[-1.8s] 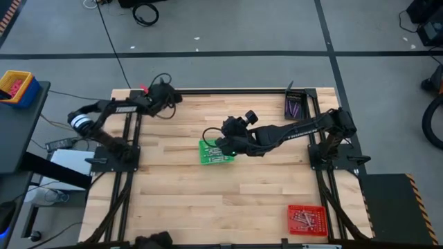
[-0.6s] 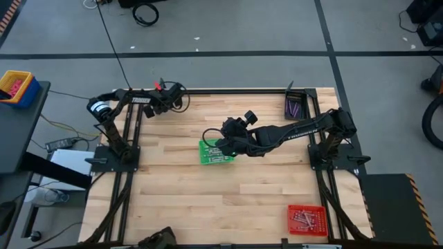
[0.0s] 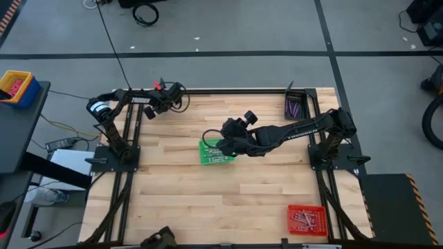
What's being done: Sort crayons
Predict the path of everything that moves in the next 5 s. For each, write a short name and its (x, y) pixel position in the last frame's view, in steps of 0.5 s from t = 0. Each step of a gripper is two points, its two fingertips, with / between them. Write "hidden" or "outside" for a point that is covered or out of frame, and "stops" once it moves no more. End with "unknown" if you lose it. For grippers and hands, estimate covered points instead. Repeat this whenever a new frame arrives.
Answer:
pink crayon: hidden hidden (170, 103) hidden hidden hidden hidden (200, 114) (202, 132) (205, 163) (206, 181)
robot's left gripper: (163, 106)/(164, 106) (170, 104)/(172, 104) (193, 117)/(193, 117) (172, 102)/(175, 102) (171, 108)/(177, 106) (169, 107)/(173, 105) (171, 108)/(172, 108) (190, 118)/(191, 118) (204, 137)/(205, 138) (202, 175)/(202, 177) (203, 175)/(203, 177)
robot's right gripper: (225, 124)/(229, 120) (233, 124)/(237, 120) (238, 121)/(243, 117) (231, 123)/(236, 119) (231, 124)/(235, 120) (230, 124)/(234, 120) (230, 124)/(235, 120) (233, 126)/(237, 121) (232, 138)/(236, 133) (206, 176)/(208, 166) (203, 186)/(203, 176)

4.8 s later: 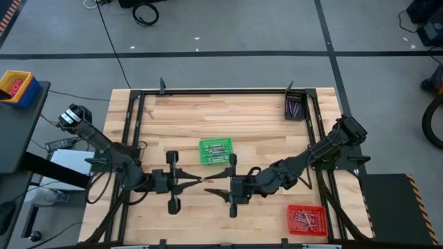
pink crayon: (206, 181) (206, 180) (206, 180) hidden hidden hidden (304, 219) stops
robot's left gripper: (201, 177)/(201, 179) (204, 174)/(204, 176) (202, 173)/(202, 178) (170, 132)/(176, 141) (181, 122)/(187, 128) (184, 123)/(189, 130) (166, 115)/(174, 119) (149, 109)/(156, 107) (145, 114)/(152, 111) (145, 114)/(151, 111) (150, 115)/(151, 115)
robot's right gripper: (204, 188)/(204, 178) (203, 184)/(203, 177) (203, 182)/(203, 179) (227, 176)/(227, 174) (295, 216)/(296, 215) (307, 224)/(309, 222) (268, 192)/(271, 187) (227, 160)/(230, 154) (205, 162)/(207, 155) (195, 158)/(196, 151) (198, 161)/(198, 154)

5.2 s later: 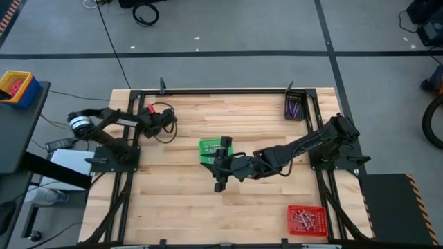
pink crayon: hidden (184, 111) (185, 135) (188, 154) (191, 157) (192, 157) (198, 165) hidden hidden hidden (308, 216)
robot's left gripper: (154, 116)/(156, 116) (170, 107)/(172, 107) (184, 138)/(185, 140) (186, 155)/(186, 158) (190, 158)/(190, 161) (191, 157)/(191, 160) (188, 148)/(189, 160) (181, 147)/(181, 161) (181, 148)/(182, 162) (182, 145)/(184, 157) (170, 115)/(178, 120)
robot's right gripper: (200, 162)/(201, 154) (200, 158)/(202, 151) (192, 160)/(193, 152) (189, 163)/(189, 155) (188, 162)/(189, 154) (188, 159)/(188, 157) (194, 164)/(194, 162) (248, 208)/(249, 207) (305, 222)/(306, 221) (312, 216)/(314, 213) (269, 181)/(272, 177)

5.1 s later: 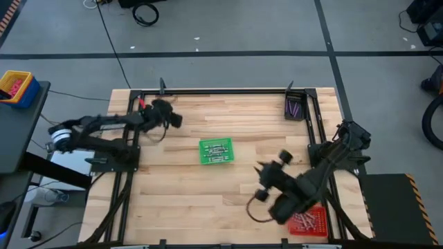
robot's left gripper: (166, 111)/(175, 114) (164, 89)/(173, 90) (164, 94)/(171, 93) (162, 97)/(169, 97) (155, 94)/(162, 94) (159, 94)/(165, 94) (158, 94)/(164, 94) (160, 106)/(165, 109) (162, 108)/(164, 112) (166, 113)/(167, 118) (167, 116)/(168, 116)
robot's right gripper: (257, 169)/(260, 165) (226, 140)/(229, 136) (223, 138)/(226, 134) (223, 140)/(226, 135) (223, 140)/(226, 136) (223, 140)/(226, 136) (223, 140)/(226, 136) (223, 140)/(226, 135) (221, 142)/(224, 137) stops

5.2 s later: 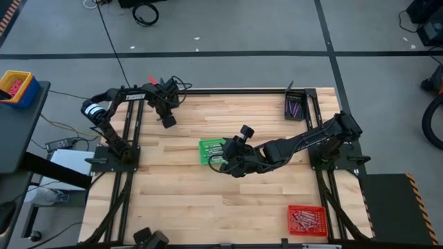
purple crayon: hidden (185, 114) (199, 145) (200, 147) (201, 148) (201, 149) hidden hidden hidden hidden hidden
robot's left gripper: (167, 115)/(168, 116) (186, 112)/(186, 112) (200, 142)/(200, 143) (200, 146)/(200, 147) (199, 148)/(198, 149) (203, 147)/(203, 149) (194, 148)/(191, 157) (180, 159)/(176, 168) (176, 171)/(171, 180) stops
robot's right gripper: (221, 143)/(223, 139) (213, 145)/(215, 140) (200, 155)/(202, 147) (199, 157)/(200, 149) (197, 151)/(199, 145) (198, 149)/(198, 148) (211, 142)/(212, 140) (287, 106)/(289, 106) (292, 105)/(294, 105) (291, 110)/(292, 110) (287, 104)/(293, 104)

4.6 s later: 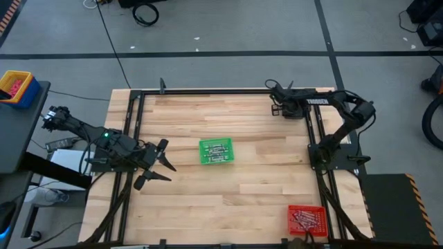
robot's left gripper: (176, 171)/(171, 180) (178, 165)/(174, 174) (181, 158)/(176, 167) (184, 152)/(180, 161) (184, 147)/(182, 155) (176, 142)/(174, 151) (171, 141)/(169, 150) (172, 144)/(170, 153) (174, 144)/(173, 152) (171, 144)/(170, 153) (171, 136)/(171, 144)
robot's right gripper: (290, 109)/(292, 109) (284, 102)/(290, 102) (272, 107)/(277, 106) (270, 107)/(275, 106) (242, 145)/(243, 139) (258, 150)/(257, 145) (270, 138)/(270, 137) (275, 139)/(275, 138) (274, 135)/(274, 134) stops

